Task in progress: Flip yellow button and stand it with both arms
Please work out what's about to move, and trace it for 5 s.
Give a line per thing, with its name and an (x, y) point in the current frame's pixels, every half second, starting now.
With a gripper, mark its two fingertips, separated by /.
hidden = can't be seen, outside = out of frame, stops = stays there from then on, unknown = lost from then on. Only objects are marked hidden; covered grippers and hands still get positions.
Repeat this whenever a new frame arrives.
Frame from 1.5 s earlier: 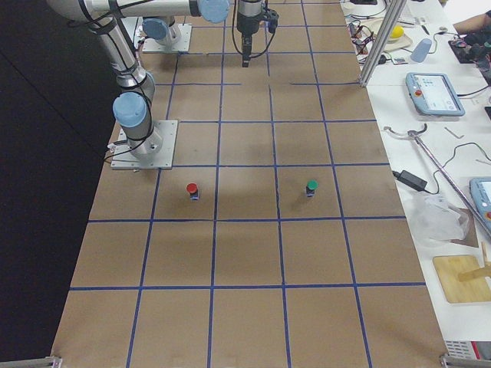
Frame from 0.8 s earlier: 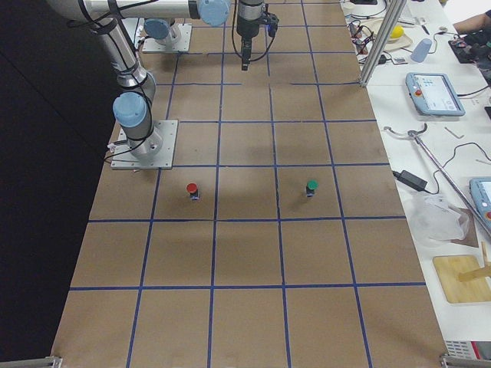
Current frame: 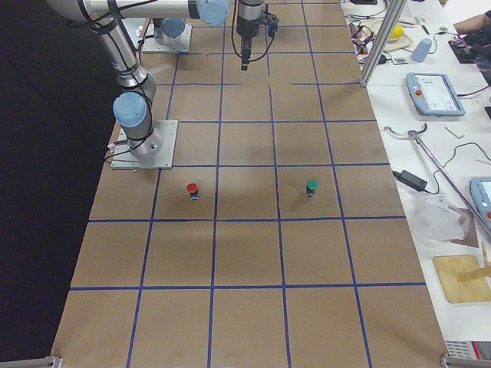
robot's left gripper: outside/(258, 0) (258, 4)/(259, 11) (257, 9)/(258, 15) (261, 14)/(261, 17) (266, 28)/(266, 27) (266, 33)/(267, 28) (268, 27)/(268, 18) (264, 20)/(263, 11) (262, 14)/(260, 4) (265, 9)/outside (264, 10)/outside
robot's right gripper: (244, 55)/(244, 70) (244, 55)/(244, 70) (244, 55)/(243, 70) (244, 55)/(243, 70) (245, 52)/(241, 67) (254, 37)/(241, 53) (265, 21)/(246, 34) (274, 8)/(254, 21) (280, 3)/(259, 16) (279, 8)/(258, 19) (278, 5)/(256, 16)

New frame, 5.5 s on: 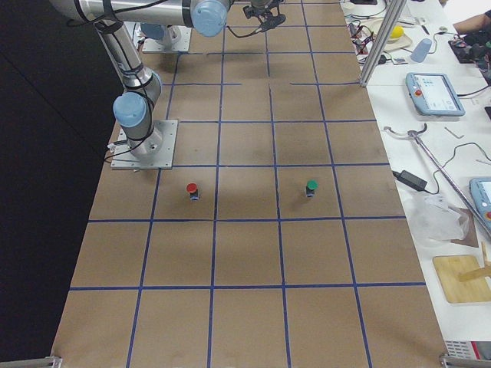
yellow push button: hidden hidden hidden hidden (263, 63) (253, 100) (249, 128) (249, 153) (249, 167) hidden hidden
robot's left gripper: (264, 11)/(263, 0) (264, 11)/(263, 1) (263, 16)/outside (269, 23)/(271, 5) (269, 22)/(273, 17) (264, 9)/(267, 15) outside/(266, 6) outside/(262, 1) outside stops
robot's right gripper: (276, 5)/(257, 15) (271, 8)/(262, 12) (273, 7)/(263, 12) (278, 20)/(269, 26) (270, 54)/(265, 63) (256, 91)/(257, 100) (248, 125)/(254, 133) (244, 146)/(252, 152) (247, 167)/(257, 171) (247, 177)/(256, 180) (245, 181)/(254, 184)

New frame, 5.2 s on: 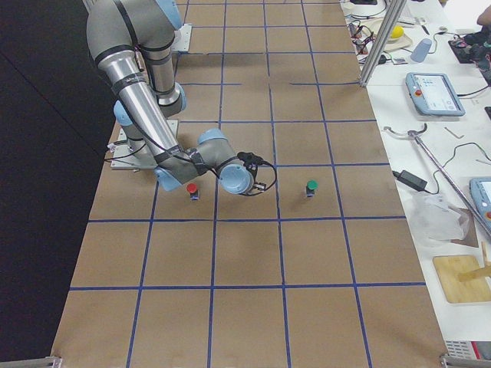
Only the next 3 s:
robot's right gripper: (245, 181)/(254, 184) (240, 180)/(257, 185) (239, 171)/(259, 183) (241, 133)/(252, 153) (235, 84)/(231, 103) (235, 65)/(228, 81) (250, 55)/(245, 70)

